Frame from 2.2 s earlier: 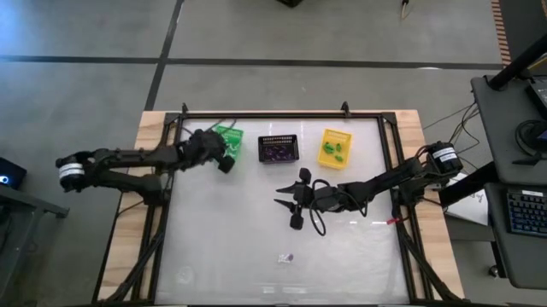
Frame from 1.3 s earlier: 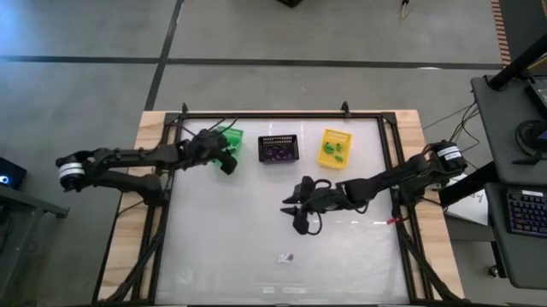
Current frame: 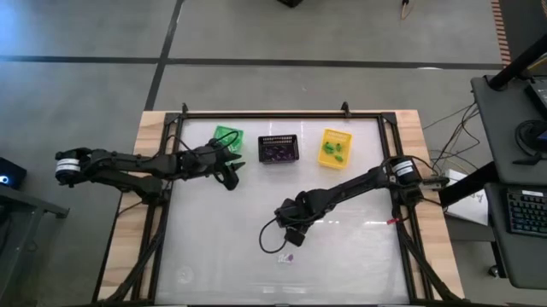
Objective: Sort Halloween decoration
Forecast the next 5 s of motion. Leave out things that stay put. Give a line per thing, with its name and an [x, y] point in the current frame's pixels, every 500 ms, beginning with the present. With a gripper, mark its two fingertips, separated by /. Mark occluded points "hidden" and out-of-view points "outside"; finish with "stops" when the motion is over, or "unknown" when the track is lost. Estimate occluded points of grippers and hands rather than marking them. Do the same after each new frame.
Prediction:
robot's left gripper: [241, 157]/[244, 162] [241, 157]/[244, 162] [246, 161]/[249, 166] [248, 170]/[250, 176] [250, 179]/[251, 185] [261, 205]/[261, 213] [273, 241]/[272, 249] [281, 255]/[279, 269] [280, 250]/[279, 265] [281, 252]/[280, 263] [281, 253]/[281, 260]
robot's right gripper: [299, 225]/[301, 221] [299, 219]/[299, 219] [283, 180]/[283, 180] [282, 146]/[282, 146] [281, 148]/[284, 144] [282, 192]/[283, 186] [298, 230]/[298, 223] [312, 256]/[310, 249] stops

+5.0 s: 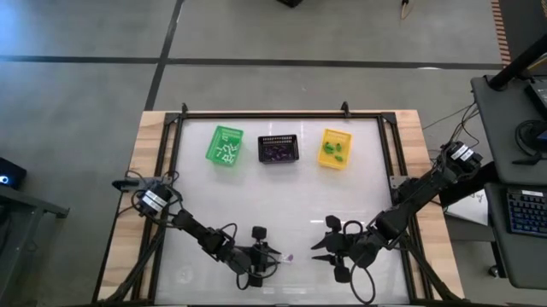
small white toy bone: [280, 258] [280, 255] [264, 217] hidden hidden hidden hidden hidden [227, 148] stops
robot's left gripper: [281, 253]/[281, 260] [282, 253]/[281, 258] [270, 222]/[270, 228] [233, 150]/[237, 153] [225, 140]/[229, 142] [223, 139]/[231, 144] [238, 143]/[245, 149] [246, 174]/[250, 185] [243, 187]/[245, 200] stops
robot's right gripper: [313, 257]/[312, 250] [313, 257]/[312, 250] [313, 257]/[312, 250] [309, 248]/[309, 241] [308, 247]/[308, 239] [308, 247]/[308, 239] [308, 247]/[308, 239] [304, 245]/[306, 240] [305, 242]/[309, 239] [290, 256]/[293, 253] [291, 259]/[295, 255]

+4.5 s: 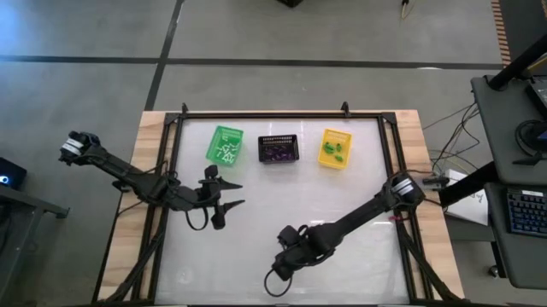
robot's left gripper: [242, 187]/[244, 200] [242, 188]/[244, 200] [243, 189]/[245, 201] [243, 189]/[245, 201] [243, 189]/[245, 201] [242, 191]/[245, 203] [241, 201]/[242, 214] [241, 200]/[242, 212] [244, 200]/[247, 212] [257, 213]/[258, 225] [272, 240]/[271, 253]
robot's right gripper: [289, 257]/[293, 253] [292, 258]/[295, 255] [294, 252]/[297, 249] [294, 252]/[297, 249] [296, 249]/[296, 249] [289, 226]/[289, 226] [288, 178]/[288, 177] [280, 150]/[280, 150] [279, 152]/[281, 148] [285, 177]/[286, 172] [307, 230]/[306, 225]

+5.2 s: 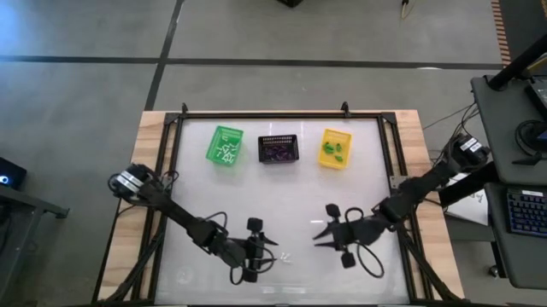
small white toy bone: [283, 256] [283, 256] [283, 256] [283, 256] [283, 256] [276, 238] hidden hidden hidden [226, 149] [226, 149]
robot's left gripper: [277, 245]/[276, 258] [284, 249]/[281, 264] [285, 247]/[281, 261] [284, 249]/[281, 261] [284, 252]/[282, 258] [280, 245]/[279, 250] [247, 176]/[249, 180] [224, 146]/[227, 148] [223, 138]/[229, 143] [236, 148]/[243, 155] [246, 183]/[250, 193]
robot's right gripper: [314, 243]/[313, 239] [316, 248]/[315, 243] [315, 245]/[314, 241] [315, 243]/[314, 239] [315, 243]/[314, 239] [315, 243]/[314, 239] [313, 235]/[313, 231] [311, 231]/[311, 227] [311, 231]/[311, 227] [313, 235]/[313, 232] [309, 241]/[309, 237]

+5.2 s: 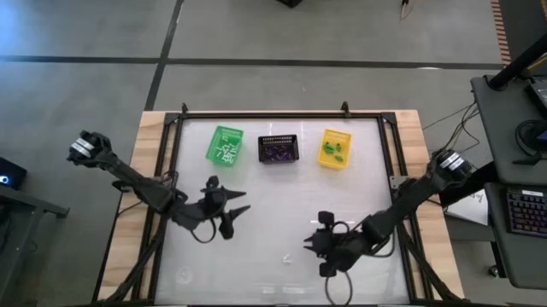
small white toy bone: [286, 257] [286, 257] [286, 257] hidden hidden [250, 194] [240, 161] hidden hidden [228, 153] [228, 153]
robot's left gripper: [246, 193]/[250, 204] [248, 203]/[251, 215] [248, 203]/[251, 215] [248, 203]/[251, 215] [249, 205]/[252, 217] [241, 199]/[244, 212] [226, 183]/[232, 195] [224, 181]/[229, 193] [224, 182]/[230, 195] [227, 188]/[232, 201] [239, 207]/[241, 221]
robot's right gripper: [305, 245]/[305, 241] [296, 260]/[295, 255] [289, 259]/[287, 254] [286, 257]/[285, 252] [278, 247]/[278, 247] [250, 195]/[250, 195] [232, 154]/[232, 154] [222, 150]/[223, 150] [221, 156]/[224, 149] [235, 170]/[237, 162] [267, 197]/[268, 189]

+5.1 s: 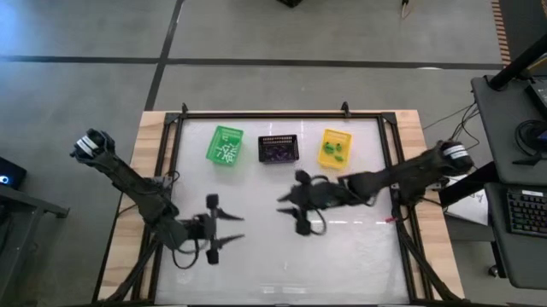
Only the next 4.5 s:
small white toy bone: [285, 266] [285, 266] [285, 266] [285, 266] [285, 266] [285, 266] [285, 268] [283, 261] [270, 230] hidden
robot's left gripper: [243, 218]/[244, 232] [262, 241]/[260, 254] [272, 241]/[271, 257] [289, 254]/[286, 271] [288, 258]/[283, 274] [291, 260]/[287, 274] [289, 264]/[288, 271] [289, 263]/[288, 268] [275, 231]/[275, 236] [244, 167]/[247, 171]
robot's right gripper: [276, 205]/[276, 198] [302, 244]/[300, 236] [318, 263]/[316, 256] [330, 265]/[328, 257] [328, 261]/[327, 253] [328, 260]/[326, 252] [328, 259]/[326, 251] [328, 259]/[326, 251] [327, 259]/[326, 251] [325, 253]/[324, 244]

